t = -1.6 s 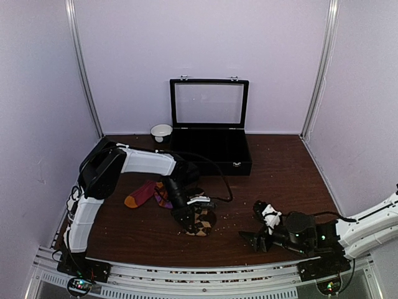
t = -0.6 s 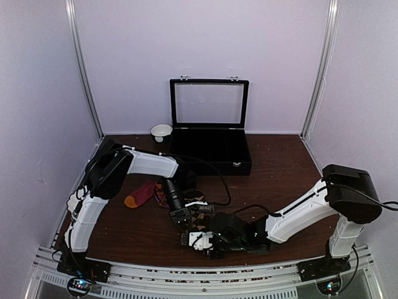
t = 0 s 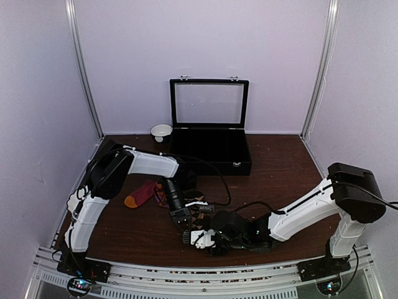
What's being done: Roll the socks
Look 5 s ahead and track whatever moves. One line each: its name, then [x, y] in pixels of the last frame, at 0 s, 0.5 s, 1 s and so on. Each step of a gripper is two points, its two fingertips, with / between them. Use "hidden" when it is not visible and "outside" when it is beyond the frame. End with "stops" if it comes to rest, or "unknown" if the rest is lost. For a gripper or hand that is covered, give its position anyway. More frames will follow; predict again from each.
robot's left gripper: [188, 237]/[188, 237] [186, 236]/[185, 239] [180, 215]/[178, 223] [184, 223]/[181, 231] [189, 226]/[186, 235] [191, 229]/[190, 231] [192, 229]/[192, 230] [192, 229]/[192, 230] stops
robot's right gripper: [198, 242]/[198, 232] [195, 237]/[195, 234] [197, 239]/[198, 237] [194, 234]/[195, 233] [194, 234]/[195, 234] [196, 234]/[199, 233] [213, 237]/[219, 232] [235, 217]/[253, 207] [232, 210]/[251, 198] [223, 209]/[240, 193] [198, 238]/[202, 222]

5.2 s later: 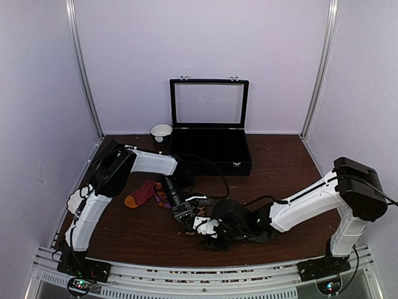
brown argyle sock: [197, 218] [197, 218] [193, 219] [189, 221] [189, 222] [189, 222] [190, 222] [192, 221] [194, 218] stops
robot's left gripper: [191, 232]/[191, 232] [191, 233]/[191, 233] [181, 229]/[180, 234] [179, 218]/[178, 225] [179, 217]/[177, 227] [180, 221]/[178, 231] [181, 228]/[178, 237] [185, 230]/[185, 231] [190, 226]/[189, 227] stops
robot's right gripper: [200, 242]/[202, 229] [198, 238]/[200, 230] [197, 233]/[197, 231] [191, 237]/[192, 236] [189, 237]/[190, 236] [186, 237]/[187, 236] [186, 236]/[187, 236] [189, 235]/[193, 235] [198, 228]/[211, 227] [229, 205]/[247, 204] [206, 232]/[213, 219]

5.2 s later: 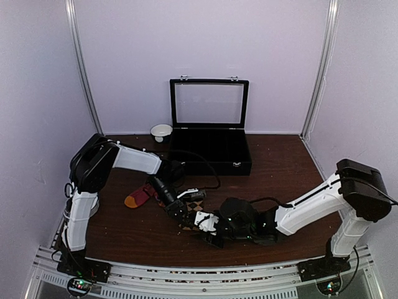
brown argyle sock: [194, 216] [194, 216] [194, 216] [193, 216] [192, 219] [195, 224] [193, 225] [189, 225] [186, 224] [187, 224] [190, 224]
robot's left gripper: [189, 225]/[189, 226] [189, 225]/[189, 226] [189, 226]/[189, 226] [188, 226]/[188, 227] [180, 214]/[179, 220] [187, 206]/[187, 211] [190, 205]/[191, 210] [192, 206]/[192, 210] [180, 172]/[181, 181] [172, 231]/[168, 239] [180, 233]/[177, 240]
robot's right gripper: [192, 234]/[195, 224] [194, 230]/[195, 226] [194, 228]/[196, 219] [195, 228]/[196, 224] [194, 230]/[194, 229] [198, 238]/[198, 236] [194, 238]/[195, 237] [189, 239]/[190, 239] [187, 241]/[188, 241] [188, 238]/[189, 238] [190, 238]/[191, 238]

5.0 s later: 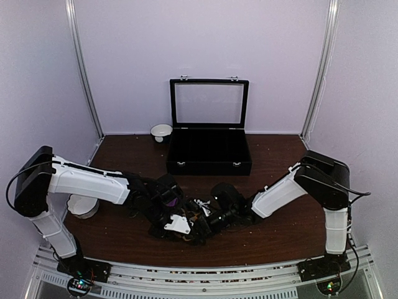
brown argyle sock: [190, 224] [191, 224] [192, 222] [190, 221] [188, 218] [187, 219] [184, 222] [182, 226] [180, 227] [185, 229] [196, 231]
robot's left gripper: [180, 233]/[177, 240] [182, 231]/[180, 237] [185, 231]/[184, 232] [185, 228]/[185, 229] [183, 227]/[183, 227] [183, 229]/[183, 230] [180, 233]/[180, 233] [176, 236]/[176, 236] [175, 238]/[175, 238] [173, 221]/[172, 225] [193, 219]/[193, 224]
robot's right gripper: [190, 238]/[191, 238] [191, 238]/[192, 238] [193, 235]/[199, 235] [214, 230]/[220, 228] [221, 222]/[243, 210] [201, 242]/[207, 226] [187, 239]/[189, 225] [185, 245]/[184, 234] [184, 242]/[184, 236] [186, 240]/[186, 239] [201, 245]/[202, 243]

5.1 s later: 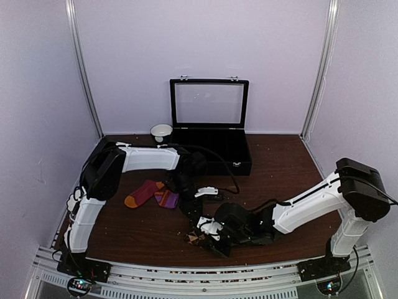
brown argyle sock: [199, 232] [193, 231] [190, 229] [190, 229] [192, 229] stops
robot's left gripper: [201, 219]/[200, 224] [188, 191]/[188, 206] [177, 187]/[180, 205] [183, 228]/[175, 243] [190, 231]/[185, 242] [188, 232]/[184, 240] [189, 227]/[178, 249] [187, 218]/[181, 239] [167, 187]/[170, 202] [185, 221]/[182, 234] [187, 233]/[185, 239]
robot's right gripper: [204, 245]/[204, 244] [194, 244]/[195, 243] [194, 244]/[195, 243] [196, 243]/[197, 243] stops

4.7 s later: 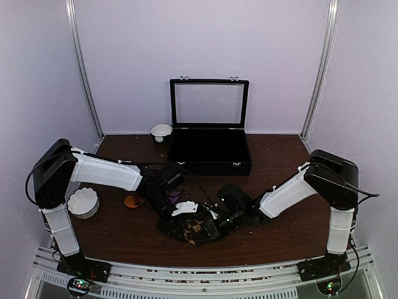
brown argyle sock: [194, 229] [194, 229] [194, 229] [193, 229] [193, 229] [194, 228] [193, 226] [192, 225] [191, 225] [189, 224] [187, 225]
robot's left gripper: [187, 229]/[184, 240] [187, 234]/[186, 238] [187, 228]/[186, 234] [187, 233]/[185, 239] [186, 235]/[186, 235] [190, 233]/[190, 234] [188, 231]/[188, 232] [187, 230]/[187, 230] [187, 230]/[187, 231] [185, 229]/[184, 232] [174, 211]/[172, 216]
robot's right gripper: [198, 243]/[199, 243] [197, 243]/[198, 242] [197, 242]/[197, 242] [196, 242]/[197, 242] [196, 241]/[199, 241] [216, 238]/[228, 232] [223, 223]/[243, 208] [194, 243]/[200, 219] [194, 244]/[193, 230] [191, 234]/[191, 230] [186, 236]/[186, 233]

